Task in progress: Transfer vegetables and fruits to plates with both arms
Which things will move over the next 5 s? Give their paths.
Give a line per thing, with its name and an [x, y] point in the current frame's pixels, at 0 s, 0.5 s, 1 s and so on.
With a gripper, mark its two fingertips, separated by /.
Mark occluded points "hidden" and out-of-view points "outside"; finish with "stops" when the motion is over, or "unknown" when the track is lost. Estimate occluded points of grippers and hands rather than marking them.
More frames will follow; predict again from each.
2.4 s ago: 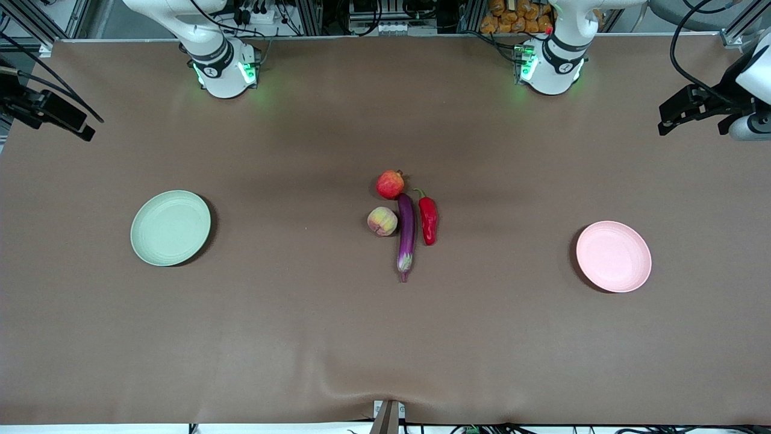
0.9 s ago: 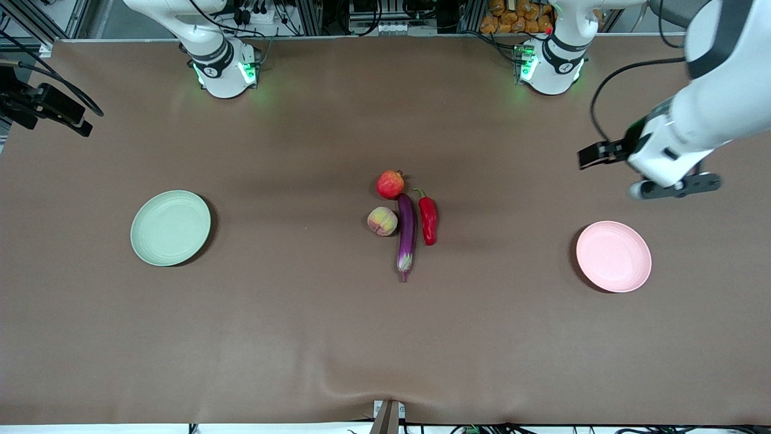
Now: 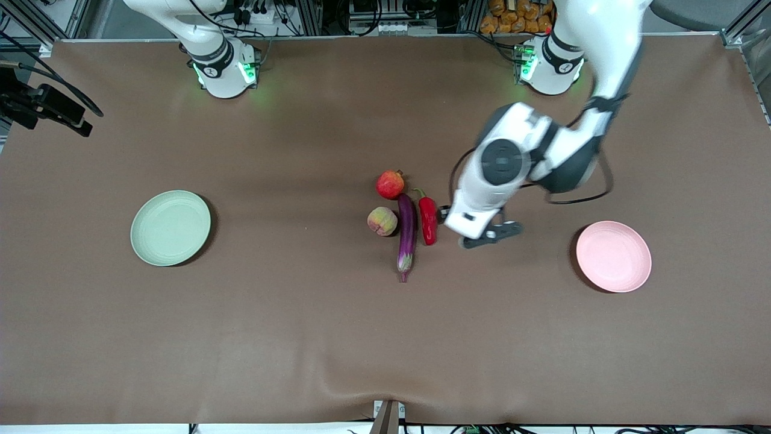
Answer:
red chili pepper: [428, 219] [428, 219] hidden hidden hidden hidden hidden [502, 244] [566, 262] [589, 262] [600, 262]
robot's left gripper: [449, 219]/[484, 208] [424, 223]/[454, 210] [421, 224]/[450, 212] [421, 222]/[449, 211] [419, 220]/[447, 208] [427, 217]/[440, 210] [440, 229]/[452, 222] [493, 247]/[504, 237] [556, 265]/[567, 255] [578, 263]/[590, 255] [578, 260]/[590, 253]

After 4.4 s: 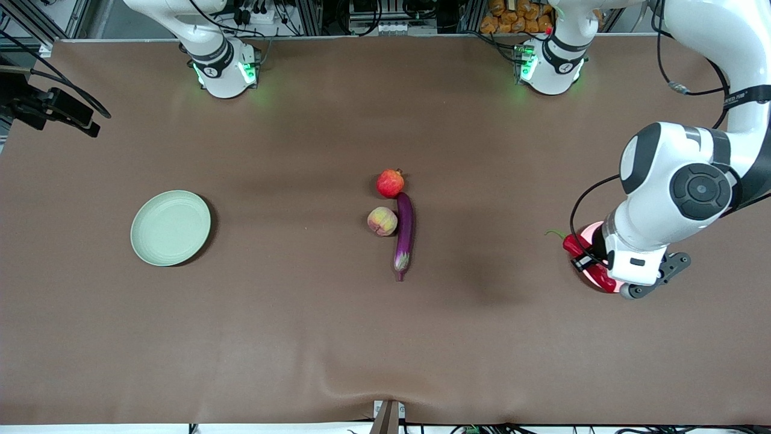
red chili pepper: [588, 262] [599, 262] [610, 262] [620, 263] stops
red pomegranate: [390, 184] [390, 184] [390, 184] [390, 184] [390, 184] [390, 184] [390, 184] [390, 184] [390, 184] [383, 188] [301, 216]
robot's left gripper: [580, 263]/[592, 255] [578, 261]/[590, 253] [579, 260]/[591, 253] [612, 263]/[625, 258] [631, 274]/[644, 272] [624, 270]/[637, 270] [621, 262]/[642, 262] [648, 258]/[694, 259] [648, 231]/[697, 232] [648, 234]/[695, 234] [657, 230]/[703, 228]
robot's right gripper: [46, 126]/[96, 132] [46, 125]/[95, 131] [45, 125]/[94, 132] [89, 140]/[137, 143] [191, 179]/[235, 174] [293, 209]/[330, 214] [351, 198]/[383, 206] [378, 172]/[408, 179] [375, 175]/[404, 182] [372, 178]/[396, 185] [300, 198]/[327, 208]

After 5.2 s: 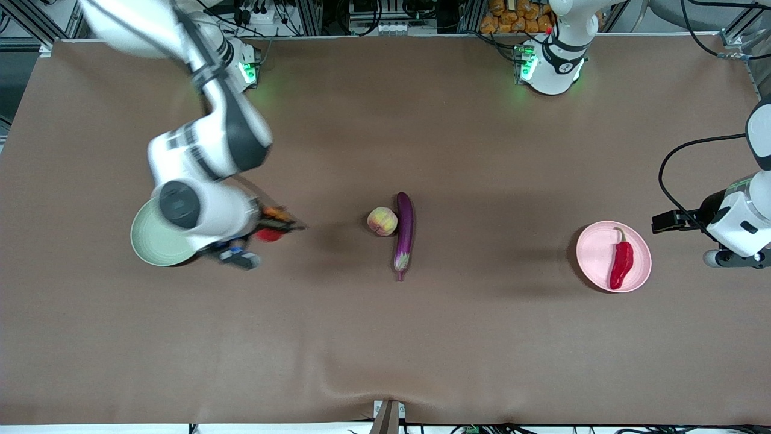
red pomegranate: [271, 227] [187, 236] [183, 233] [185, 232] stops
purple eggplant: [404, 235] [404, 235] [404, 235] [404, 235] [404, 235] [404, 235] [404, 235] [406, 236] [428, 246] [507, 269] [601, 271]
robot's left gripper: [657, 228]/[702, 226] [656, 226]/[701, 224] [656, 226]/[702, 224] [612, 228]/[654, 229] [532, 228]/[571, 229] [448, 244]/[483, 242] [399, 243]/[430, 238] [396, 242]/[419, 236] [421, 254]/[434, 250] [506, 282]/[519, 278] [600, 283]/[613, 280]
robot's right gripper: [258, 215]/[285, 224] [167, 230]/[194, 235] [166, 227]/[190, 231] [160, 226]/[191, 230] [143, 228]/[177, 233] [130, 232]/[166, 237] [129, 230]/[167, 232] [156, 226]/[191, 232] [214, 212]/[250, 224] [290, 196]/[325, 210] [362, 190]/[392, 205]

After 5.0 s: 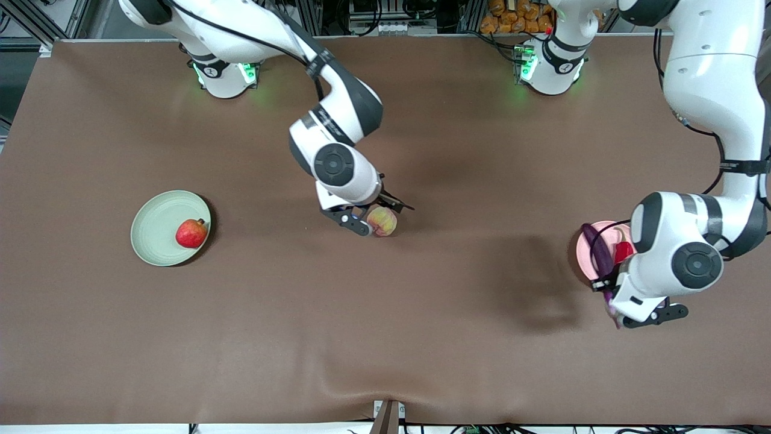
purple eggplant: [604, 271] [609, 254] stops
yellow-pink peach: [382, 221] [382, 221] [340, 220] [265, 219] [190, 218] [165, 207] [150, 205] [151, 208] [157, 211] stops
robot's left gripper: [601, 282]/[614, 279] [613, 258]/[627, 257] [603, 256]/[627, 254] [598, 257]/[633, 254] [607, 267]/[647, 265] [616, 264]/[661, 262] [634, 224]/[685, 220] [647, 162]/[701, 162] [652, 144]/[707, 146] [648, 138]/[701, 141] [654, 137]/[708, 140]
robot's right gripper: [363, 190]/[392, 206] [371, 205]/[397, 222] [375, 212]/[395, 227] [315, 213]/[340, 229] [182, 208]/[212, 217] [150, 194]/[180, 201] [146, 197]/[175, 202] [139, 203]/[165, 206] [143, 204]/[167, 207] [146, 206]/[174, 209] [113, 217]/[146, 217]

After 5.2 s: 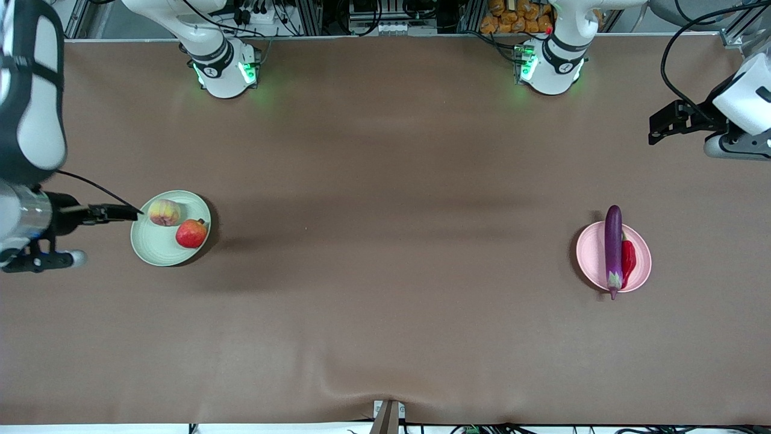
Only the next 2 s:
robot's right gripper: [93, 219]/[133, 215] [64, 186]/[113, 178] [42, 131]/[95, 129] [45, 126]/[96, 124] [27, 133]/[80, 131]

